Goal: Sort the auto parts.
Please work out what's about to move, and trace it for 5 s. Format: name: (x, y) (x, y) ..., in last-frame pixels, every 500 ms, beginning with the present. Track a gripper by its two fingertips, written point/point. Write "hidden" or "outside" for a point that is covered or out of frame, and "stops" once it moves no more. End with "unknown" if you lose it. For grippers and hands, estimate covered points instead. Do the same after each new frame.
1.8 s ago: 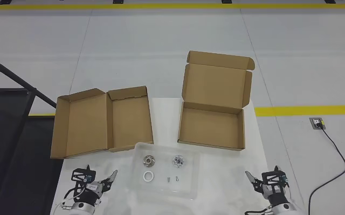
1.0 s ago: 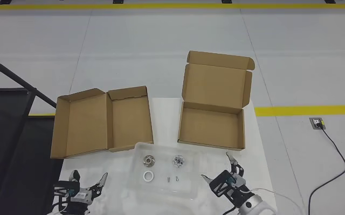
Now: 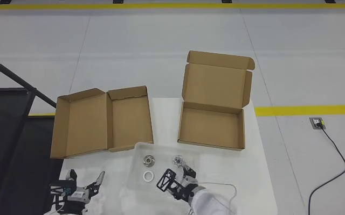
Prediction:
silver perforated cylindrical hub: (178, 161) (178, 161) (178, 161) (178, 161) (177, 162) (181, 144) (191, 120) (197, 117) (198, 118) stops
robot's right gripper: (167, 189)/(187, 160) (164, 186)/(187, 159) (165, 178)/(189, 157) (166, 174)/(189, 156) (171, 164)/(181, 158) (174, 146)/(185, 139) (186, 120)/(196, 116) (195, 119)/(205, 116) (195, 120)/(205, 118) (192, 123)/(210, 119) (181, 125)/(208, 115)

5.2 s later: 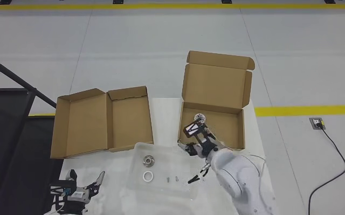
small metal screw: (168, 180) (168, 180) (168, 180) (168, 180) (168, 180) (168, 180) (170, 180) (171, 181) (173, 183) (175, 186) (174, 187)
robot's right gripper: (179, 144)/(207, 127) (177, 175)/(193, 159) (173, 183)/(185, 171) (172, 181)/(184, 173) (174, 182)/(184, 175) (175, 180)/(182, 176) (178, 178)/(179, 178) (180, 156)/(180, 156) (196, 129)/(196, 129) (205, 132)/(205, 132) (208, 132)/(209, 132)

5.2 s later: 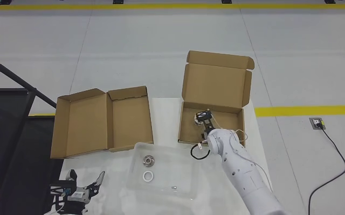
robot's right gripper: (207, 132)/(210, 131) (201, 129)/(214, 126) (185, 154)/(197, 145) (171, 183)/(183, 167) (168, 188)/(185, 164) (171, 189)/(180, 174) (172, 192)/(179, 179) (172, 193)/(178, 181) (173, 191)/(177, 181) (176, 185)/(177, 183) (175, 175)/(175, 174)

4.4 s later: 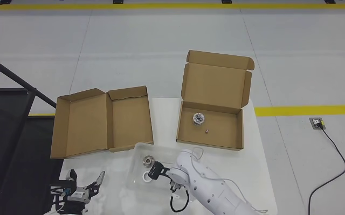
robot's left gripper: (71, 171)/(107, 173) (71, 171)/(107, 173) (71, 171)/(107, 173) (71, 171)/(107, 173) (71, 171)/(107, 173) (71, 171)/(107, 173) (71, 171)/(107, 173) (71, 171)/(107, 173) (68, 168)/(106, 171) (92, 149)/(125, 170) (120, 150)/(141, 181)
robot's right gripper: (175, 186)/(177, 183) (175, 178)/(175, 177) (194, 145)/(194, 145) (215, 129)/(215, 129) (220, 131)/(221, 131) (216, 130)/(225, 129) (213, 127)/(223, 126) (180, 151)/(190, 140) (165, 179)/(184, 150) (174, 189)/(195, 153) (190, 197)/(212, 161)

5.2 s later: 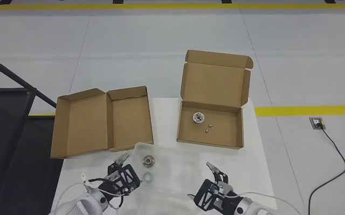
robot's left gripper: (124, 152)/(143, 184) (136, 143)/(143, 179) (140, 144)/(146, 181) (141, 145)/(147, 182) (149, 151)/(145, 187) (148, 154)/(143, 191) (147, 152)/(142, 185) (146, 152)/(144, 175) (151, 153)/(149, 171) (151, 155)/(149, 170) (151, 157)/(150, 171)
robot's right gripper: (189, 196)/(211, 160) (187, 189)/(214, 156) stops

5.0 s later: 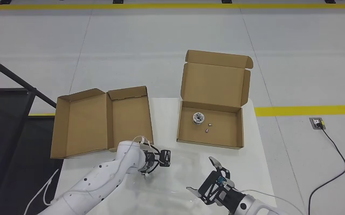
round metal impeller: hidden hidden hidden (118, 150) (118, 141) (118, 133) (120, 127) (125, 126) (130, 124) (132, 125) hidden
robot's left gripper: (151, 157)/(150, 171) (150, 161)/(150, 166) (148, 158)/(148, 164) (122, 147)/(124, 152) (111, 140)/(114, 146) (112, 132)/(115, 137) (125, 122)/(127, 126) (134, 121)/(135, 126) (134, 123)/(135, 128) (129, 104)/(134, 130) (136, 101)/(136, 130)

